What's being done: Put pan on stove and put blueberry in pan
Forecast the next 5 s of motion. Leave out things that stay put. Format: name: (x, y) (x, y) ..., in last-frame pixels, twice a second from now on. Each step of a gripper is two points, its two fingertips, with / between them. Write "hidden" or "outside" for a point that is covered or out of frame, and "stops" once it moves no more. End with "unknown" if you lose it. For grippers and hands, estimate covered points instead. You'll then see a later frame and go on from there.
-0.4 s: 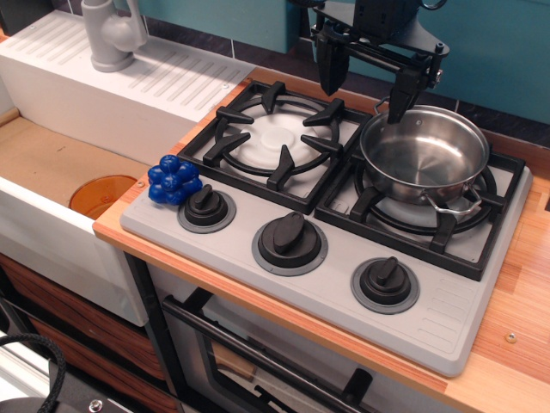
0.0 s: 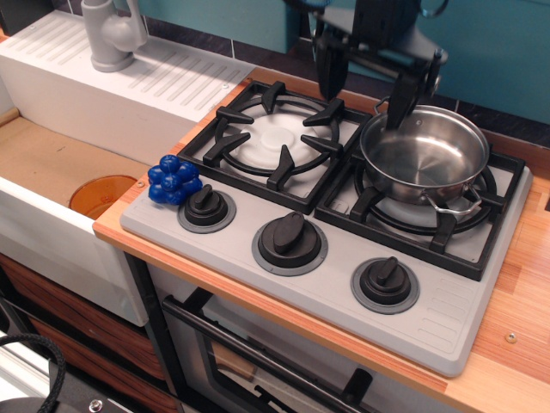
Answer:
silver metal pan: (425, 157) (425, 157) (425, 157) (409, 153) (385, 110) (364, 95) (321, 90) (286, 92) (276, 109) (274, 121) (274, 123)
black robot gripper: (328, 99)/(392, 128) (335, 123)/(386, 147) (341, 146)/(380, 166) (336, 147)/(351, 155) (311, 89)/(327, 96) (291, 68)/(306, 77) (257, 73)/(269, 81) (230, 81)/(240, 89) (223, 96)/(232, 104) (214, 92)/(242, 106) (215, 78)/(252, 97)

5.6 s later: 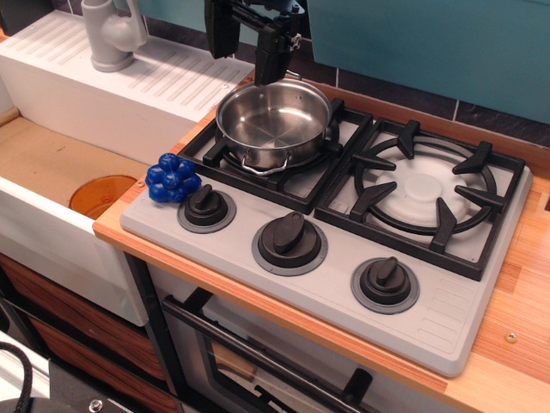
blue toy blueberry cluster: (173, 179) (173, 179) (173, 179) (173, 179) (171, 179) (167, 179) (161, 177) (174, 113) (223, 70) (257, 99) (278, 116)
black robot gripper: (218, 58)/(263, 84) (177, 52)/(220, 79) (139, 83)/(179, 111) (144, 135)/(182, 166) (147, 163)/(186, 193) (145, 173)/(180, 201) (140, 175)/(174, 200) (152, 114)/(189, 137) (200, 72)/(240, 95) (215, 58)/(258, 84) (223, 50)/(269, 77)

